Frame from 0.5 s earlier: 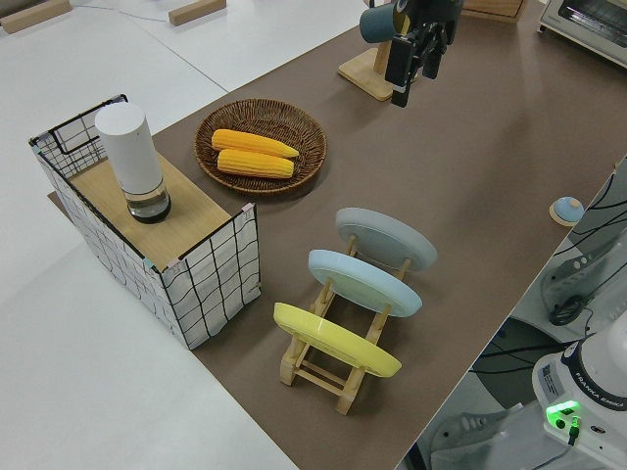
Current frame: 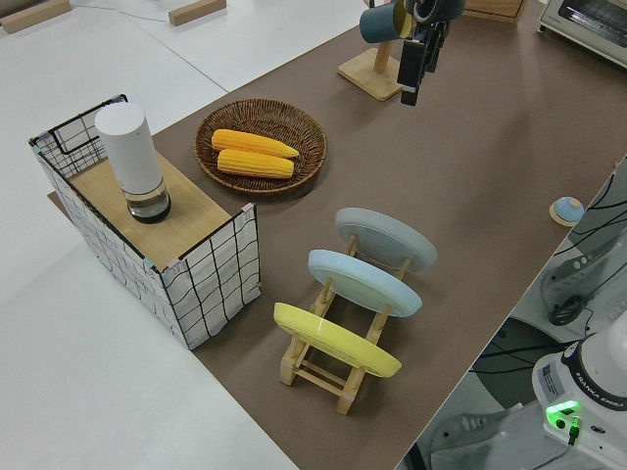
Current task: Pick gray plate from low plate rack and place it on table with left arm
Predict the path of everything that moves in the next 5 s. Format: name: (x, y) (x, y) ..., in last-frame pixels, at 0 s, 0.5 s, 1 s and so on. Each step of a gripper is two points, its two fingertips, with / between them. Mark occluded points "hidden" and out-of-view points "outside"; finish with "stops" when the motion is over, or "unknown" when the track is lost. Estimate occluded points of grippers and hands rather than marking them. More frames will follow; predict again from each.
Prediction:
gray plate: (386, 240) (386, 240) (386, 240) (386, 240) (386, 240) (386, 239) (387, 238) (395, 217) (405, 189) (416, 161) (410, 162)
robot gripper: (409, 103)/(428, 70) (396, 122)/(416, 94) (383, 141)/(404, 117) (379, 180)/(399, 159) (375, 219)/(394, 200) (377, 227)/(389, 214) (379, 230)/(384, 224) (388, 212)/(391, 207) (399, 185)/(402, 180) (411, 158)/(413, 154) (406, 166)/(408, 161)

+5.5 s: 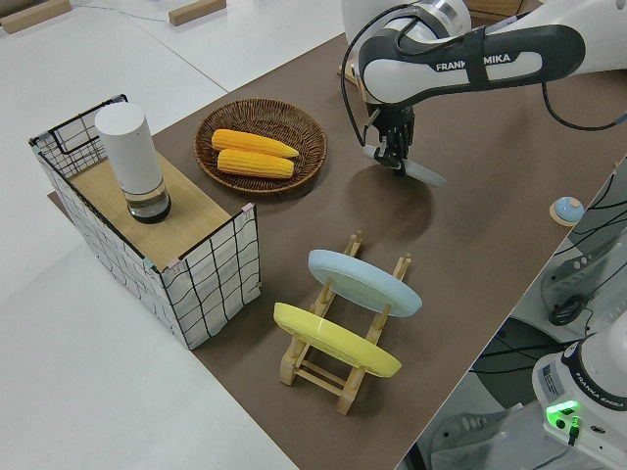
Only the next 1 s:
gray plate: (404, 165) (412, 180) (413, 183)
robot gripper: (400, 175)/(402, 170) (408, 202)/(411, 197) (398, 201)/(412, 178)

